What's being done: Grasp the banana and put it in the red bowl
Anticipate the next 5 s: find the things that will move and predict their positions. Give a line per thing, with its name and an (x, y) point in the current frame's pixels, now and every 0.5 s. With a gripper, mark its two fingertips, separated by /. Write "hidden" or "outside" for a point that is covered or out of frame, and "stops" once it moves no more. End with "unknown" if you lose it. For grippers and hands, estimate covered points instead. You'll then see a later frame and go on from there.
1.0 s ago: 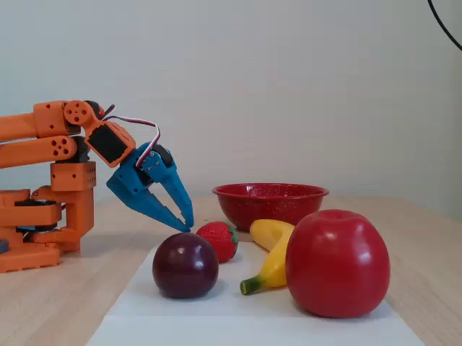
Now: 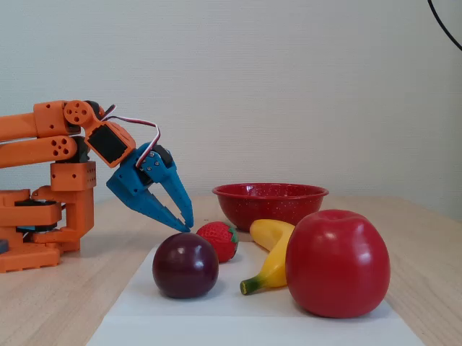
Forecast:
yellow banana: (277, 255) (277, 255) (277, 255) (277, 255) (277, 255) (277, 255) (277, 255) (277, 255) (277, 255) (273, 254) (270, 230)
blue robot gripper: (188, 231)/(191, 226) (165, 214)/(169, 209) (175, 188)/(181, 184) (189, 180)/(196, 177) (217, 187)/(234, 187) (230, 206)/(271, 195) (242, 224)/(308, 204) (254, 242)/(346, 213) (259, 253)/(345, 227) (259, 258)/(323, 246) (263, 233)/(308, 232)

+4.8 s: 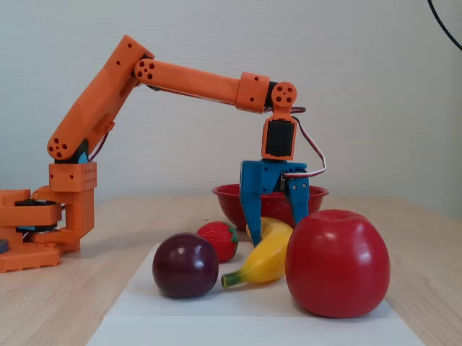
yellow banana: (268, 253) (274, 195) (277, 139) (258, 120) (250, 145) (250, 178) (266, 184) stops
blue robot gripper: (261, 257)/(306, 254) (267, 198)/(310, 199) (269, 146)/(313, 143) (251, 133)/(284, 110) (243, 156)/(272, 135) (243, 188)/(271, 169) (231, 192)/(274, 177) (235, 160)/(254, 152) (237, 115)/(241, 112) (219, 120)/(224, 114) (226, 167)/(228, 160)

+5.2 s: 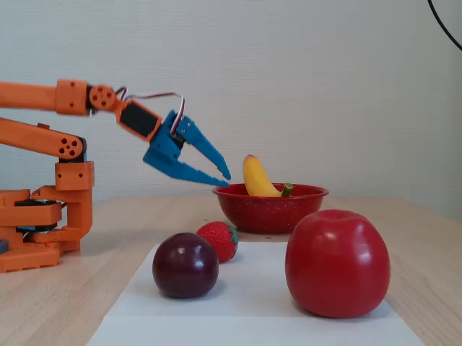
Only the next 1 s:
blue robot gripper: (228, 185)/(230, 179) (235, 181)/(235, 174) (221, 195)/(221, 189)

